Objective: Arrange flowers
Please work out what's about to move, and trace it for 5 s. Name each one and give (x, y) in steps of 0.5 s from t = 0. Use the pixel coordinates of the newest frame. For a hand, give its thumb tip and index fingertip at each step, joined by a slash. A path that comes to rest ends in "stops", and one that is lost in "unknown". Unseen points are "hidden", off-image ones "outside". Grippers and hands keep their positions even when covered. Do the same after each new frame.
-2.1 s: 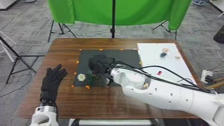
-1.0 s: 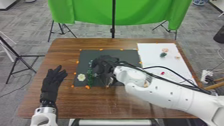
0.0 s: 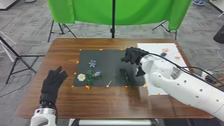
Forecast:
dark blue flower: (163, 55) (163, 55) (163, 55) (163, 55) (163, 55) hidden hidden hidden (149, 51) (129, 60) (109, 70)
right hand: (121, 60)/(126, 59) (120, 63)/(125, 64) (119, 67)/(124, 69) (118, 69)/(124, 71) (121, 58)/(127, 59) (152, 48)/(156, 45) (152, 49)/(153, 47) (151, 51)/(150, 49) (150, 52)/(147, 50) (130, 61)/(127, 60) (110, 70)/(107, 70)

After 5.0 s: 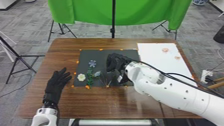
dark blue flower: (109, 70) (109, 74) (109, 76) stops
peach and yellow daisy: (178, 57) (178, 57) (178, 57) (178, 57) (178, 57) (178, 57) (178, 56) (164, 56) (146, 55) (129, 54) (123, 62)
right hand: (110, 70)/(107, 70) (110, 73)/(106, 73) (109, 74)/(106, 73) (106, 73)/(108, 69) (111, 59)/(113, 54) (133, 52)/(136, 46) (166, 54)/(170, 51) (160, 54)/(163, 52) (144, 55)/(145, 52) (129, 55)/(127, 53) (123, 63)/(122, 60)

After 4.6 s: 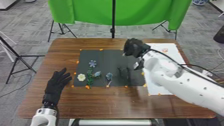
peach and yellow daisy: (125, 54) (122, 64) (123, 65) (124, 67) (123, 69) stops
pink flower: (165, 50) (165, 50) (165, 50) (165, 50) (165, 50) (165, 50) hidden (165, 51) (160, 55) (149, 62) (137, 70)
right hand: (126, 55)/(124, 53) (122, 65)/(122, 61) (123, 67)/(123, 63) (124, 68)/(124, 64) (124, 65)/(124, 62) (128, 56)/(128, 50) (159, 47)/(160, 44) (163, 53)/(163, 50) (161, 58)/(160, 54) (150, 64)/(150, 61) (139, 71)/(139, 67)

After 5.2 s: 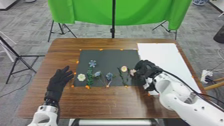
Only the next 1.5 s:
left hand: (73, 75)/(69, 66) (73, 75)/(68, 66) (71, 71)/(67, 63) (72, 68)/(68, 60)
right hand: (135, 74)/(135, 69) (139, 65)/(141, 59) (156, 55)/(159, 47) (148, 64)/(149, 57)

